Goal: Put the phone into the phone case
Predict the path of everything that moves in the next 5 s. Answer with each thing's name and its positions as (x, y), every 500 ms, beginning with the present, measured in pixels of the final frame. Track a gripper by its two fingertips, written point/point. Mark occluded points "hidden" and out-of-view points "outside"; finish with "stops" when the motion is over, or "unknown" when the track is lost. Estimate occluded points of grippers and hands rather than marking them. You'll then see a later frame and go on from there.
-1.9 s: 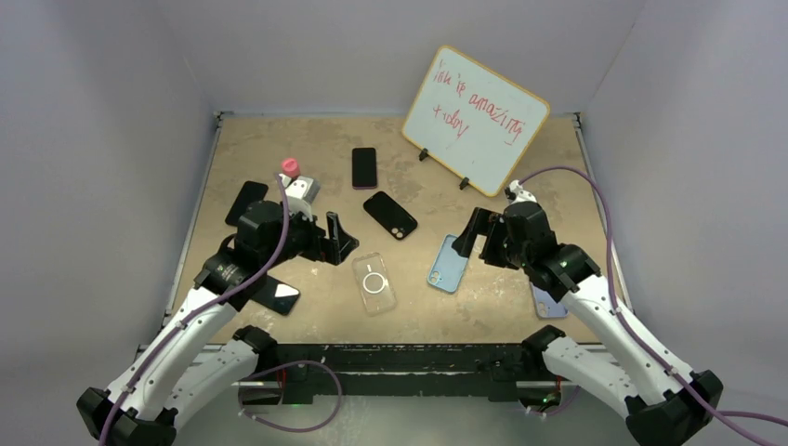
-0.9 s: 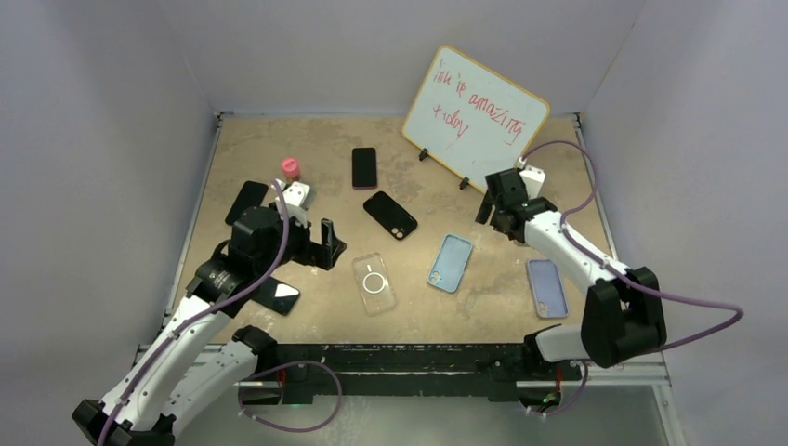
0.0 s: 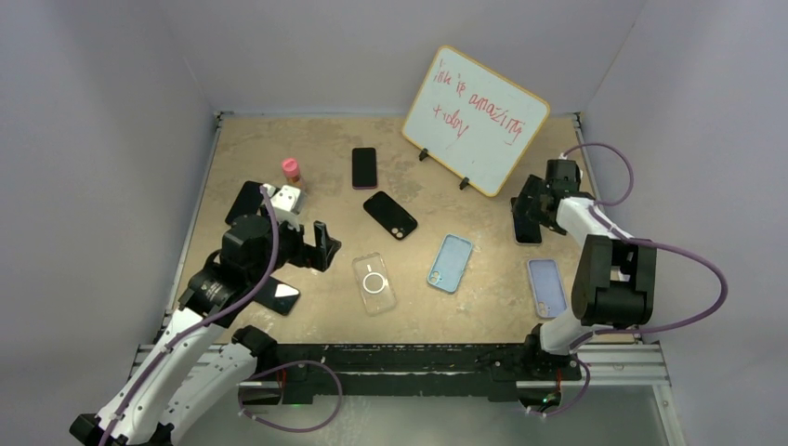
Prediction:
black phone with light edge: (526, 221) (526, 221) (526, 221) (520, 218) (519, 218) (519, 218) (521, 217) (521, 218) (506, 230) (484, 251) (478, 254)
robot's left gripper: (304, 229)/(340, 242) (303, 228)/(338, 241) (303, 229)/(338, 242) (303, 229)/(339, 242) (303, 229)/(339, 242) (303, 229)/(339, 242) (303, 229)/(338, 242) (302, 228)/(337, 241) (313, 238)/(347, 245) (333, 248)/(361, 251) (344, 262)/(368, 263)
robot's right gripper: (519, 213)/(550, 226) (512, 216)/(543, 227) (511, 218)/(540, 228) (502, 219)/(532, 226) (502, 216)/(531, 222) (502, 215)/(530, 222) (506, 216)/(534, 224) (509, 216)/(532, 224) (489, 227)/(513, 235) (471, 251)/(495, 257) (466, 254)/(490, 259)

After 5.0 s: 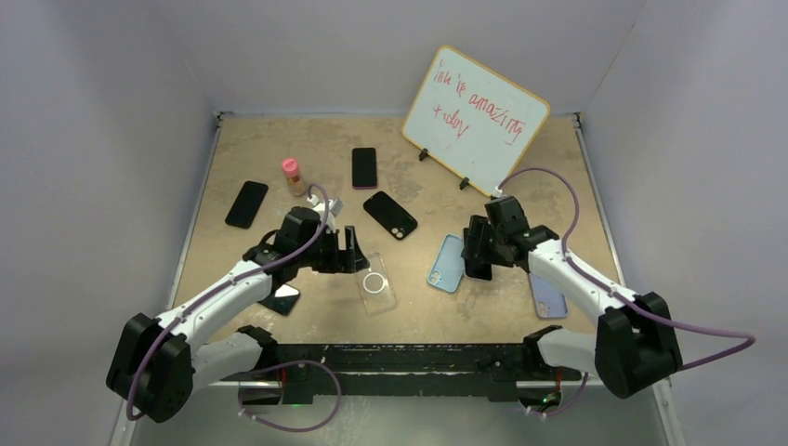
black phone with light edge: (478, 254) (434, 265) (385, 273) (370, 277) stops
robot's left gripper: (344, 262)/(368, 263) (335, 256)/(360, 255) (307, 234)/(342, 234) (291, 233)/(327, 232) (295, 239)/(329, 237) (302, 242)/(334, 240) (329, 262)/(352, 260) (343, 276)/(358, 273) (349, 279)/(360, 276) (357, 279)/(361, 278) (355, 282)/(364, 280)
robot's right gripper: (464, 254)/(489, 259) (422, 268)/(446, 267) (374, 279)/(397, 273) (359, 282)/(383, 276) (362, 283)/(386, 279) (359, 283)/(389, 277) (374, 275)/(394, 271) (387, 282)/(399, 280) (385, 288)/(391, 287) (383, 291)/(386, 291) (380, 292)/(386, 292)

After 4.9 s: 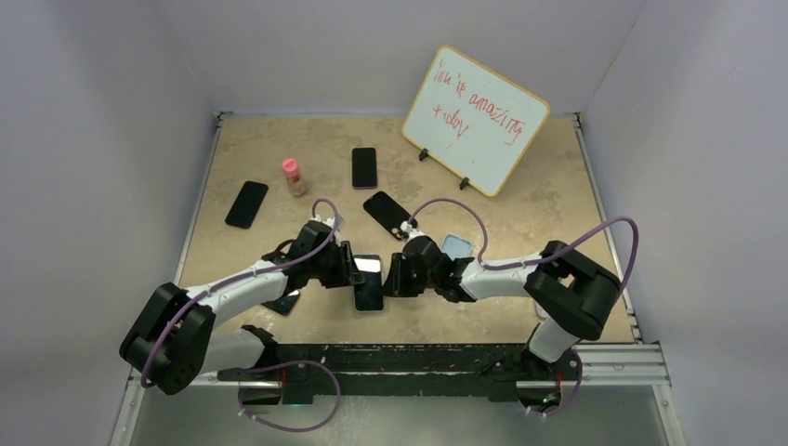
black phone with light edge: (368, 282) (368, 283) (371, 285) (372, 286) (372, 286) (372, 286) (373, 286) (370, 284) (366, 282) (372, 274) (384, 257)
clear phone case: (368, 283) (368, 285) (371, 286) (372, 286) (372, 286) (372, 286) (373, 286) (370, 284) (367, 282) (373, 274) (385, 257)
robot's left gripper: (355, 281)/(364, 279) (349, 288)/(362, 286) (358, 294)/(363, 292) (356, 294)/(369, 291) (349, 279)/(359, 275) (357, 282)/(360, 281) (359, 284)/(361, 283) (357, 285)/(359, 284) (359, 291)/(361, 290) (359, 290)/(361, 289) (354, 246)/(375, 244)
robot's right gripper: (381, 292)/(385, 292) (381, 293)/(389, 293) (381, 300)/(387, 299) (383, 301)/(390, 301) (381, 283)/(397, 284) (368, 281)/(386, 283) (370, 272)/(385, 279) (371, 270)/(381, 276) (363, 274)/(372, 278) (370, 281)/(372, 282) (387, 258)/(387, 258)

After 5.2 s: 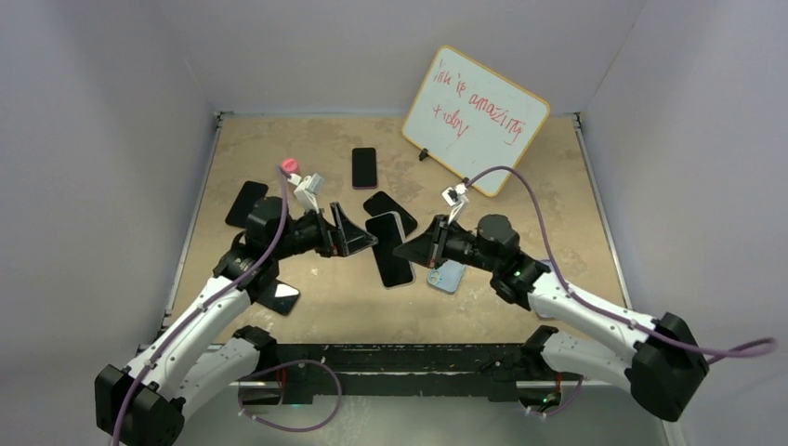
black phone with light edge: (389, 250) (391, 259) (388, 265) (386, 273) (384, 281) (385, 280) (384, 273) (383, 272) (387, 275) (381, 276) (371, 279)
clear phone case: (390, 250) (391, 259) (388, 265) (386, 273) (384, 281) (385, 280) (384, 273) (383, 272) (387, 275) (382, 276) (372, 279)
robot's left gripper: (358, 238)/(377, 238) (373, 233)/(379, 239) (376, 239)/(377, 240) (376, 247)/(376, 248) (376, 256)/(376, 257) (378, 254)/(379, 255) (376, 248)/(377, 249) (376, 248)/(377, 248) (352, 235)/(374, 239) (317, 232)/(349, 238) (307, 231)/(340, 237)
robot's right gripper: (395, 250)/(395, 249) (394, 259)/(394, 258) (393, 263)/(393, 263) (392, 267)/(392, 266) (387, 252)/(389, 250) (392, 252)/(392, 252) (394, 272)/(398, 268) (392, 276)/(392, 276) (396, 275)/(396, 275) (389, 276)/(389, 276) (374, 278)/(374, 278)

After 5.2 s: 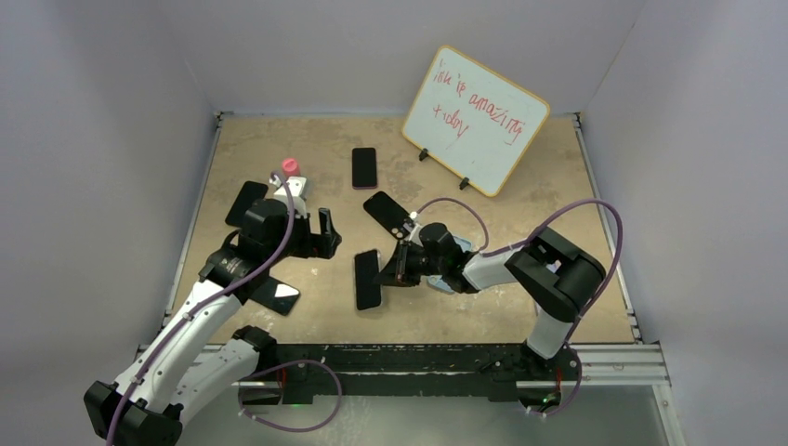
glossy black phone: (273, 293) (273, 293) (273, 293) (273, 293) (273, 293) (274, 293) (284, 288) (305, 280) (311, 278) (315, 278) (331, 278)
robot's left gripper: (306, 232)/(340, 237) (300, 234)/(336, 237) (288, 254)/(324, 242) (269, 290)/(296, 268) (263, 308)/(287, 280) (267, 307)/(288, 282) (273, 304)/(293, 281) (302, 291)/(323, 272) (310, 289)/(330, 272) (315, 289)/(335, 272) (319, 283)/(343, 267)
robot's right gripper: (374, 280)/(376, 280) (375, 278)/(389, 283) (375, 263)/(400, 267) (381, 258)/(405, 260) (384, 263)/(409, 264) (384, 263)/(409, 263) (378, 265)/(401, 265) (361, 278)/(375, 277) (334, 284)/(344, 282) (332, 285)/(337, 285) (344, 289)/(344, 289)

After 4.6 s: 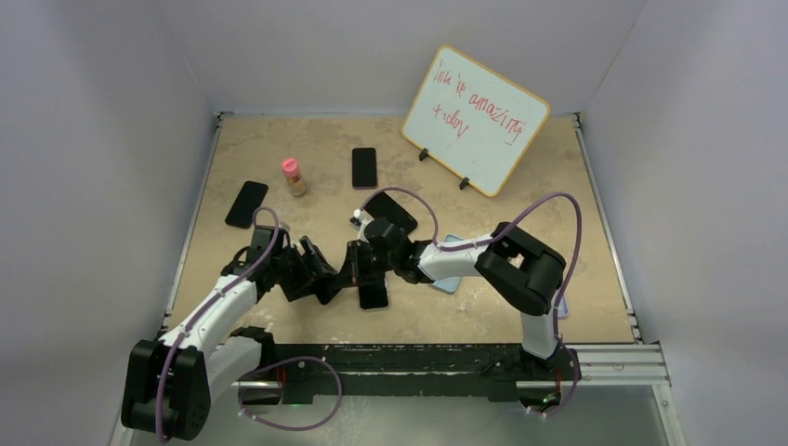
glossy black phone: (316, 278) (336, 278) (397, 246) (434, 253) (454, 257) (443, 256) (433, 259) (434, 264) stops
light blue phone case: (451, 264) (451, 264) (451, 264) (451, 264) (449, 263) (443, 262) (436, 264) stops
robot's left gripper: (315, 289)/(335, 273) (323, 269)/(346, 256) (331, 248)/(349, 244) (359, 250)/(376, 248) (383, 255)/(398, 253) (393, 260)/(406, 259) (396, 263)/(408, 261) (400, 268)/(412, 267) (410, 264)/(421, 263) (418, 262)/(427, 262) (421, 263)/(428, 264)
robot's right gripper: (335, 285)/(335, 285) (353, 288)/(353, 288) (408, 261)/(408, 261) (453, 269)/(453, 269) (456, 275)/(456, 275) (442, 275)/(442, 275) (433, 280)/(434, 280) (437, 289)/(446, 292) (447, 282)/(453, 284) (448, 274)/(452, 276) (447, 272)/(449, 272)

